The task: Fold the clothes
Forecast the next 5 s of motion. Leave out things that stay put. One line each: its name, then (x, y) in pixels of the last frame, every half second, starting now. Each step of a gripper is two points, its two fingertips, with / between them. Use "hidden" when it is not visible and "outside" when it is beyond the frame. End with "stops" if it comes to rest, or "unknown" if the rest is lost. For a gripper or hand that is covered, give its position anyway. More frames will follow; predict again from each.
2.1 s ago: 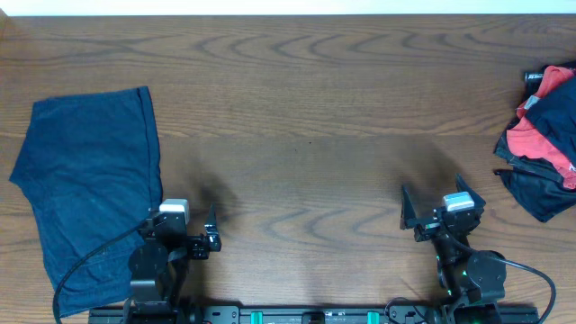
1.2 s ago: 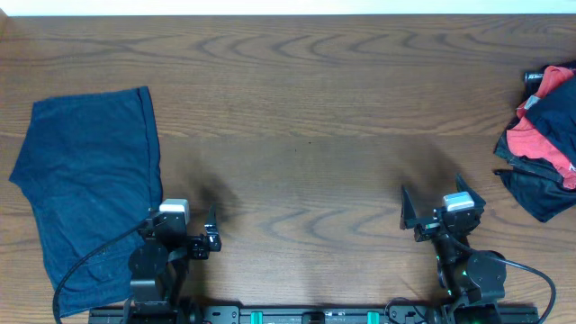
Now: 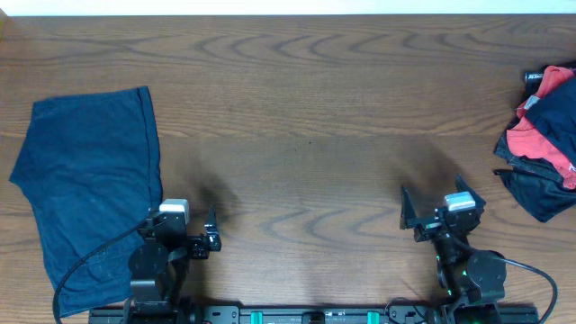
robot's left gripper: (168, 205)/(214, 206) (173, 194)/(218, 199) (167, 164)/(214, 167) (183, 160)/(226, 159) (123, 177)/(157, 156) (130, 197)/(156, 174) (117, 190)/(147, 166) (124, 191)/(156, 168) (130, 198)/(164, 179) (123, 201)/(156, 182) (126, 207)/(152, 191)
robot's right gripper: (404, 185)/(453, 176) (401, 187)/(446, 180) (402, 171)/(448, 167) (385, 167)/(428, 163) (384, 176)/(427, 173) (384, 189)/(427, 183) (382, 197)/(423, 191) stops

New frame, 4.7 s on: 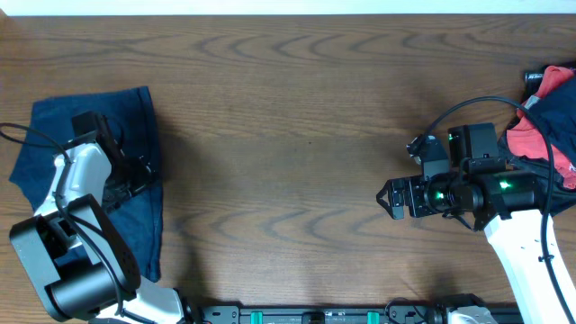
dark blue shorts: (94, 191) (95, 193) (98, 192) (174, 183) (250, 174) (312, 169) (322, 175) (328, 178) stops
robot's left gripper: (120, 203)/(153, 183) (136, 200)/(138, 199) (139, 193)/(140, 193) (206, 141)/(207, 141) (290, 160)/(290, 160) (328, 202)/(329, 203) (306, 191)/(344, 205) (249, 163)/(290, 163) (236, 186)/(276, 187) (232, 214)/(274, 211) (229, 242)/(269, 230)
robot's right gripper: (380, 197)/(420, 191) (380, 197)/(420, 191) (379, 196)/(420, 190) (379, 194)/(420, 188) (379, 192)/(419, 186) (382, 178)/(425, 171) (414, 161)/(459, 166) (448, 159)/(489, 178) (436, 167)/(474, 185) (410, 163)/(452, 175) (405, 160)/(445, 172)

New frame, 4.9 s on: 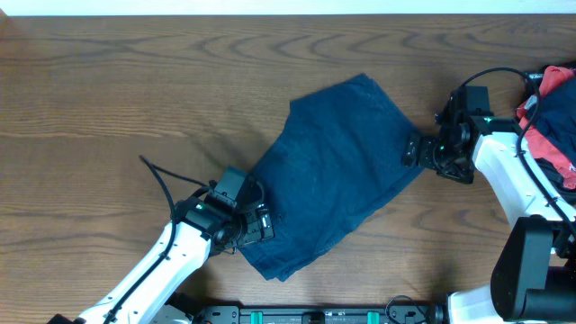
dark blue shorts: (328, 178) (329, 172) (320, 162) (290, 145) stops
robot's left gripper: (229, 239)/(269, 228) (246, 231)/(267, 222) (238, 205)/(239, 204) (186, 165)/(195, 156) (186, 175)/(210, 155) (181, 187)/(207, 167) (182, 196)/(209, 177) (183, 199)/(210, 181) (181, 206)/(206, 189) (186, 222)/(213, 204) (202, 208)/(205, 206)
robot's right gripper: (405, 159)/(445, 172) (401, 161)/(441, 171) (407, 154)/(449, 164) (399, 157)/(443, 162) (382, 159)/(416, 159) (378, 160)/(404, 160) (361, 139)/(391, 133) (358, 151)/(383, 146) (357, 153)/(371, 150) (357, 154)/(372, 151) (361, 156)/(369, 154)

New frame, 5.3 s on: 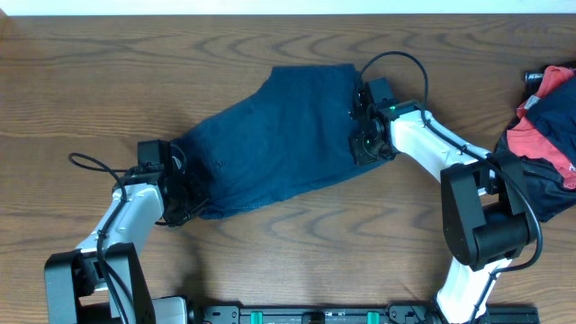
dark blue shorts: (288, 142) (288, 139) (288, 132) (289, 129) (285, 136) (285, 133) (286, 117) (287, 100) (299, 111) (317, 140) (363, 136)
robot's left gripper: (203, 204)/(204, 203) (204, 200)/(205, 199) (199, 181)/(200, 181) (198, 165)/(199, 164) (194, 175)/(200, 172) (197, 167)/(197, 167) (184, 113)/(185, 113) (163, 51)/(165, 51) (200, 59)/(201, 59) (192, 78)/(194, 78) (211, 71)/(213, 71)
robot's right gripper: (365, 154)/(365, 154) (363, 146)/(363, 146) (363, 139)/(363, 139) (364, 133)/(364, 133) (365, 135)/(365, 135) (366, 125)/(366, 125) (388, 76)/(388, 76) (441, 32)/(441, 32) (527, 41)/(527, 41) (542, 72)/(542, 72) outside

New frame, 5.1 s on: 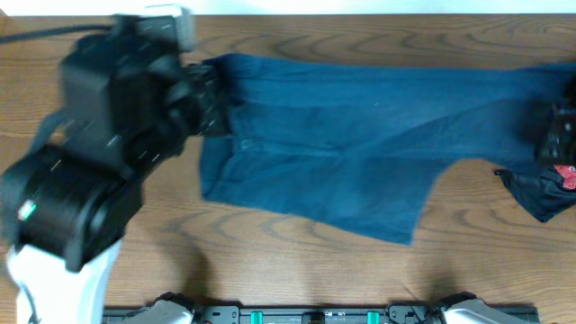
dark blue shorts: (369, 136) (357, 124) (358, 121) (361, 123) (368, 135) (326, 116) (326, 120) (341, 132) (356, 155) (359, 165) (352, 155)
robot's left gripper: (221, 69)/(223, 69) (225, 74)/(226, 74) (232, 65)/(233, 65) (200, 88)/(201, 88) (235, 58)/(236, 59) (212, 47)/(214, 47) (225, 38)/(227, 38) (213, 73)/(214, 74) (206, 94)/(207, 95) (270, 83)/(271, 83) (255, 75)/(256, 76)
robot's right gripper: outside (561, 53)/(561, 53) outside outside outside (479, 19)/(479, 19) (509, 4)/(509, 4) outside outside (537, 67)/(537, 67) (505, 57)/(505, 57)

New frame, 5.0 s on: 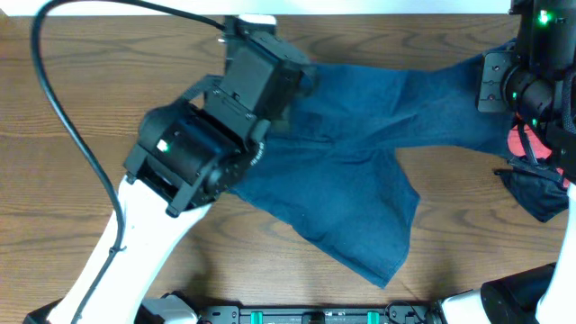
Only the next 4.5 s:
dark blue shorts: (351, 154) (337, 150) (333, 151) (322, 151) (316, 151) (315, 151) (313, 147) (310, 138) stops
robot's left gripper: (251, 74)/(252, 74) (196, 86)/(198, 86) (210, 102)/(212, 101) (213, 83)/(214, 83) (226, 83)/(227, 82) (238, 73)/(239, 73) (224, 67)/(229, 65) (177, 62)/(213, 43) (181, 87)/(215, 74) (158, 103)/(191, 91)
robot's right gripper: (505, 57)/(505, 57) (489, 60)/(489, 60) (475, 60)/(475, 60) (432, 39)/(432, 39) (410, 34)/(410, 34) (392, 28)/(392, 28) (387, 27)/(387, 27) (382, 7)/(428, 5) (390, 32)/(436, 30) (408, 45)/(460, 42)

